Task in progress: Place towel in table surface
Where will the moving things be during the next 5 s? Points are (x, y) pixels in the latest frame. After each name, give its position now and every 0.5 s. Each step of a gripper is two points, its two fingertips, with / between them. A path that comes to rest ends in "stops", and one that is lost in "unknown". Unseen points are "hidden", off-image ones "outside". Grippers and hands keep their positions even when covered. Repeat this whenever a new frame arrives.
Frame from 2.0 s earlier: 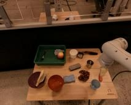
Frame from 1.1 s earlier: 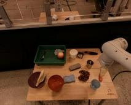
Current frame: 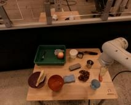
robot's right gripper: (101, 75)/(97, 61) (94, 68)/(91, 55) (80, 63)/(77, 51) (80, 63)/(76, 51) (78, 63)/(75, 51) (73, 59)/(73, 47) (67, 56)/(68, 45) (61, 55)/(64, 44) (59, 54)/(63, 44) (59, 54)/(63, 44) (59, 52)/(64, 43)

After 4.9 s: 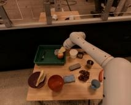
crumpled gray-blue towel: (59, 52) (59, 52) (59, 52) (59, 52) (59, 52) (59, 52) (58, 52) (58, 52) (59, 50) (60, 49) (60, 55)
robot's right gripper: (59, 53)/(64, 44) (57, 51)/(64, 43) (54, 51)/(61, 44) (54, 54)/(60, 47) (54, 56)/(60, 48) (53, 56)/(58, 49) (53, 55)/(56, 51) (56, 53)/(56, 52) (57, 49)/(58, 49) (58, 49)/(59, 48) (60, 56)/(60, 55)

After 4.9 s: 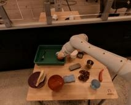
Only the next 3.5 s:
crumpled gray-blue towel: (60, 54) (61, 58) (62, 62) (64, 67) (68, 75) (71, 82) (72, 84) (73, 84)
robot's right gripper: (59, 55)/(59, 54) (62, 61)/(62, 60) (61, 61)/(62, 60) (64, 67)/(64, 66) (68, 77)/(68, 76) (72, 84)/(72, 83) (75, 89)/(73, 82) (76, 94)/(72, 79)

